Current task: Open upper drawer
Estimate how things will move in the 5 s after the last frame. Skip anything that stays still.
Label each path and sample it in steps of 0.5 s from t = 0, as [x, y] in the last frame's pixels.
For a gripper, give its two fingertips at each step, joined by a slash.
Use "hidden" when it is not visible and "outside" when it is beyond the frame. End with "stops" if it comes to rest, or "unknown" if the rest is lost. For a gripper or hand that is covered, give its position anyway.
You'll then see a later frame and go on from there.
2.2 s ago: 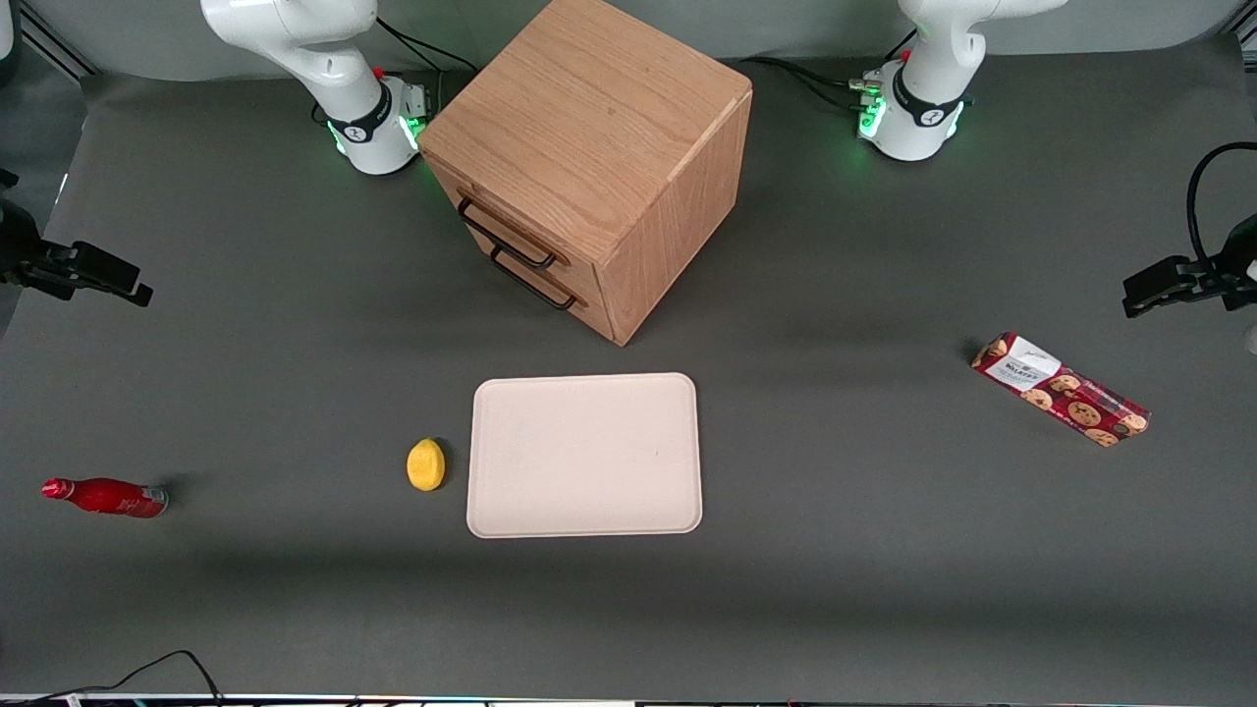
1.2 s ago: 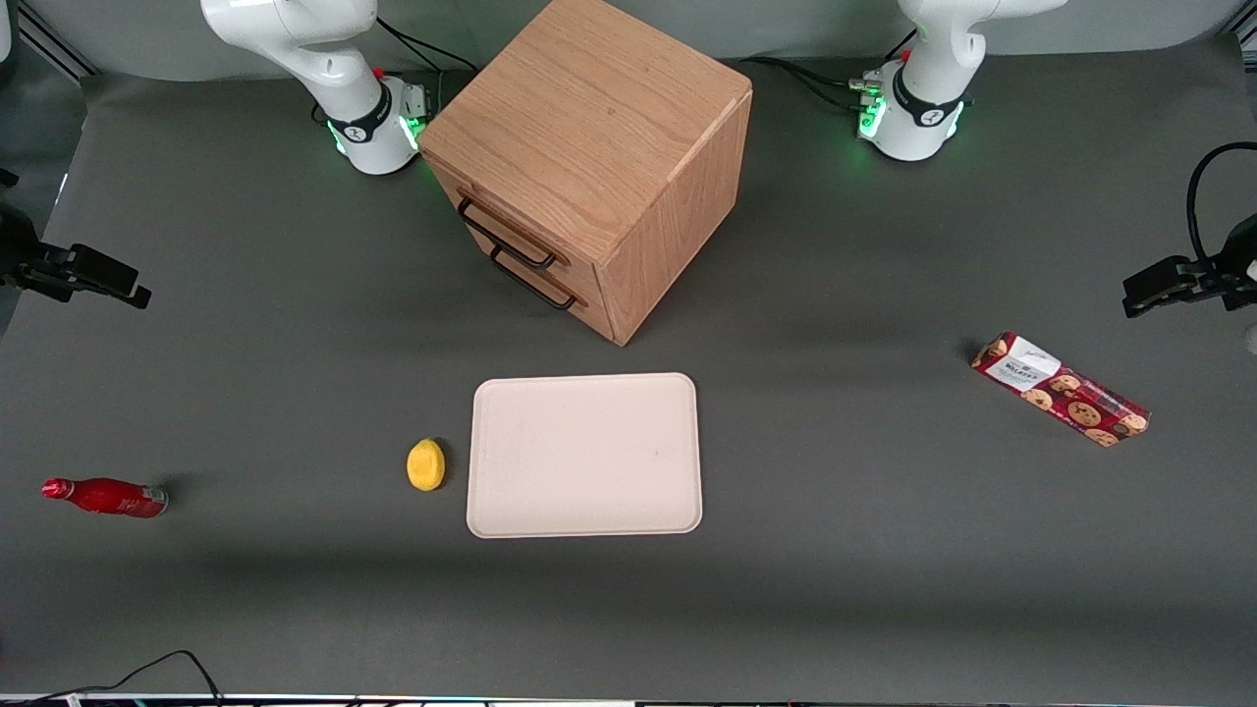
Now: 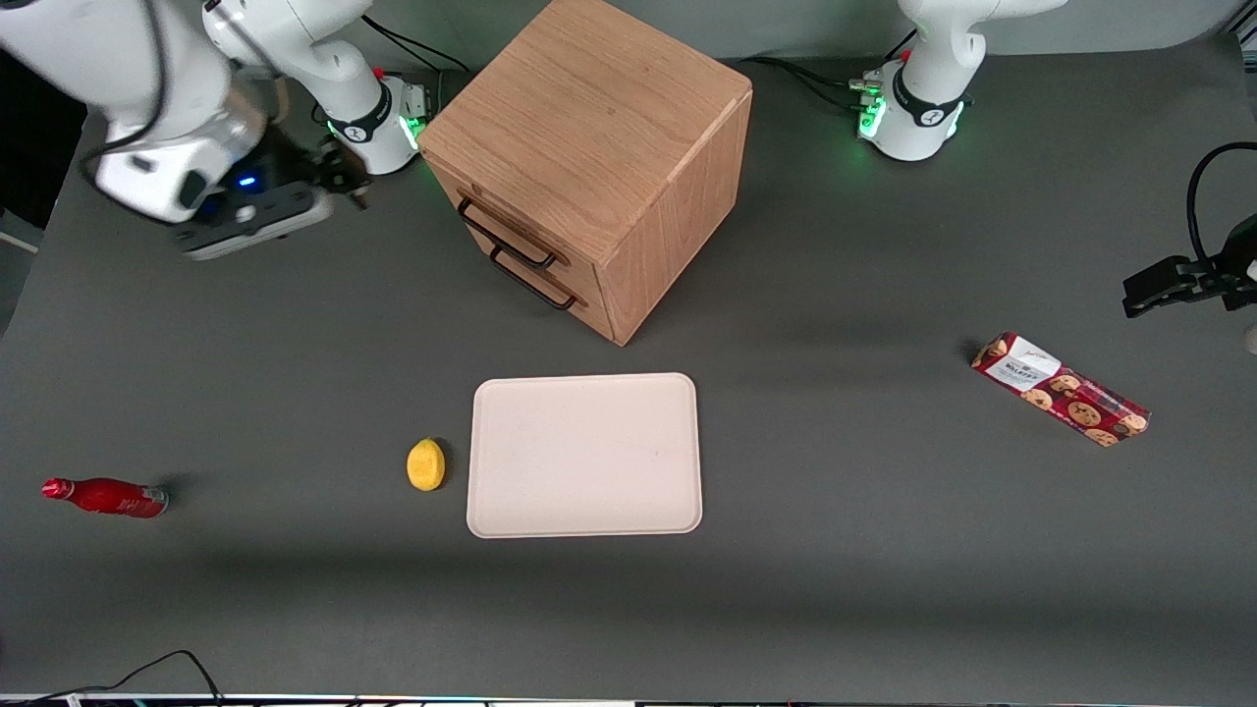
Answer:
wooden upper drawer with black handle: [579, 167] [579, 167] [579, 167] [579, 167] [579, 167] [579, 167] [579, 167] [579, 167] [574, 172] [564, 183] [552, 198]
gripper: [286, 231]/[361, 204] [393, 198]/[459, 160] [398, 238]/[453, 195] [428, 269]/[477, 229] [451, 278]/[496, 239] [462, 278]/[504, 240] [472, 273]/[513, 236] [479, 280]/[519, 242] [478, 289]/[517, 250] [470, 299]/[509, 260] [455, 316]/[492, 275]

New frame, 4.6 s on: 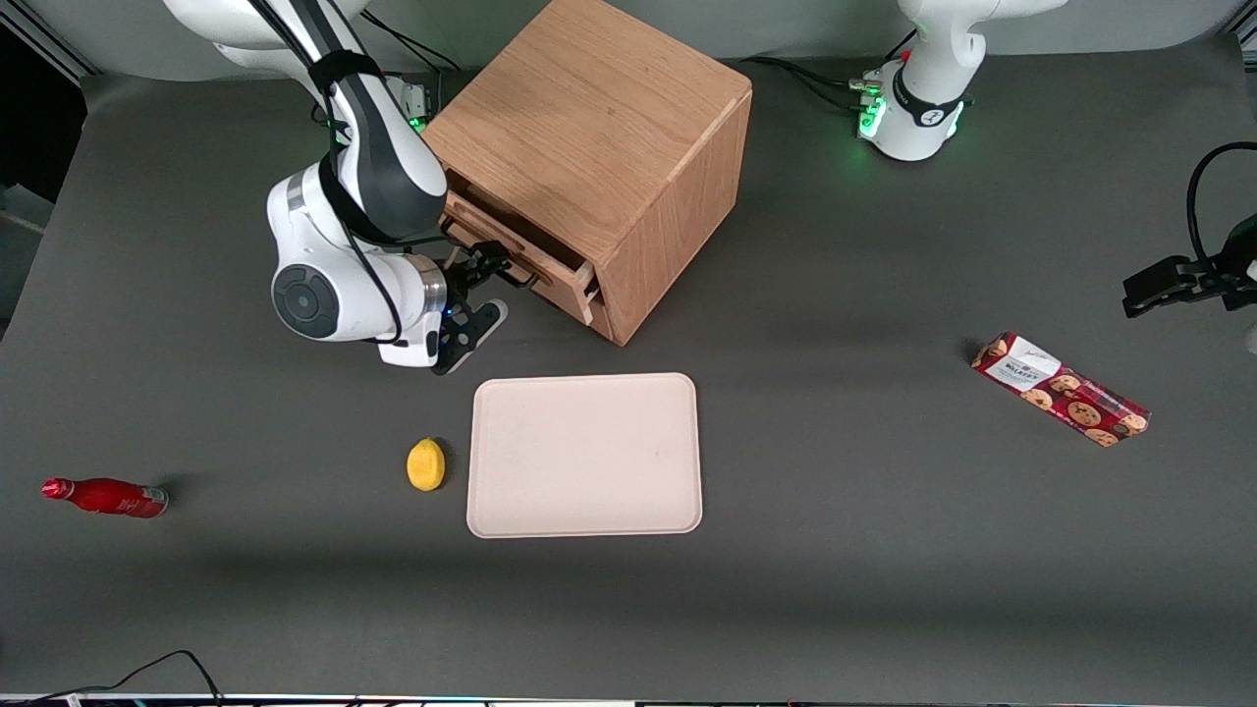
wooden upper drawer with black handle: [562, 187] [548, 202] [535, 216] [522, 233] [506, 250] [491, 266] [478, 280] [469, 291] stops
gripper: [469, 303]/[507, 263] [450, 321]/[487, 280] [438, 338]/[475, 296] [425, 360]/[461, 316] [406, 383]/[440, 337] [394, 395]/[428, 349] [374, 413]/[407, 366] [362, 427]/[395, 379] [361, 425]/[393, 377] [318, 408]/[352, 355] [213, 315]/[275, 280]

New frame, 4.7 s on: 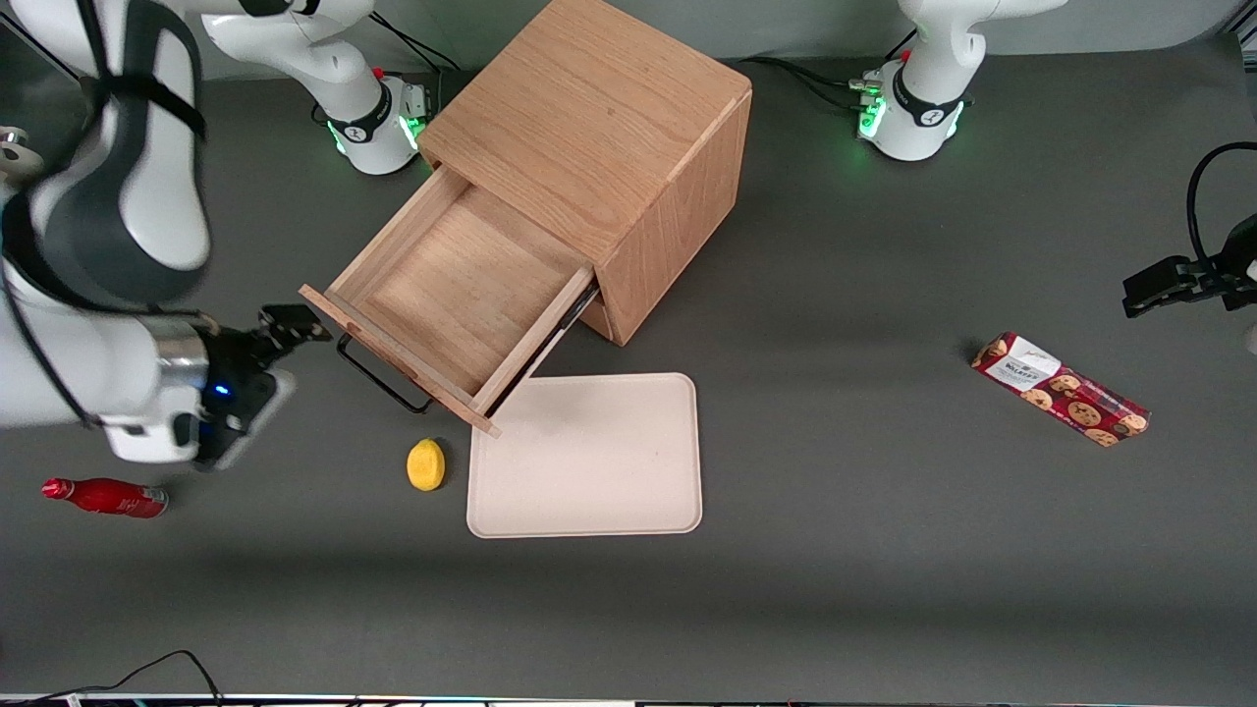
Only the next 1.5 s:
gripper: [283, 386]/[326, 335] [160, 275]/[231, 252] [152, 248]/[222, 243] [111, 295]/[181, 297]

